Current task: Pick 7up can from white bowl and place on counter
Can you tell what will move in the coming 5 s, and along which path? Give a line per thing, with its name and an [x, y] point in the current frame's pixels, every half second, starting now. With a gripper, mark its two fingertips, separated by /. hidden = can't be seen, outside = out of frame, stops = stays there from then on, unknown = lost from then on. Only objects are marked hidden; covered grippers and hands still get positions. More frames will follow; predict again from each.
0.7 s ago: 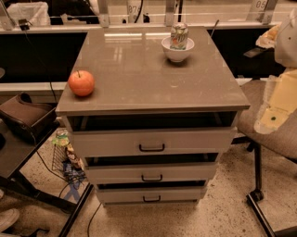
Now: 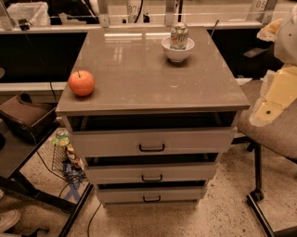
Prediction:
robot gripper with yellow fingers: [256, 123]/[254, 115] [248, 106]/[250, 99] [237, 90]/[241, 83] [225, 75]/[229, 68] [213, 63]/[218, 57] [201, 51]/[206, 45] [187, 33]/[195, 28] [177, 28]/[185, 23] [168, 28]/[176, 23] [161, 31]/[172, 25] [162, 32]/[177, 25]

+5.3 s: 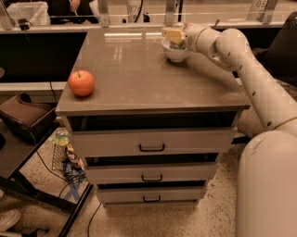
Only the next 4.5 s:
7up can: [178, 38] [177, 36] [176, 30] [184, 16] [202, 10] [211, 28] [205, 48] [200, 58] [200, 58] [199, 61]
robot gripper with yellow fingers: [164, 32]/[181, 25] [165, 30]/[181, 23] [166, 23]/[181, 16] [173, 6]/[189, 2] [190, 0]/[208, 0] [199, 18]/[218, 11] [194, 40]/[212, 31] [189, 50]/[207, 42] [188, 50]/[206, 41] [184, 51]/[205, 39]

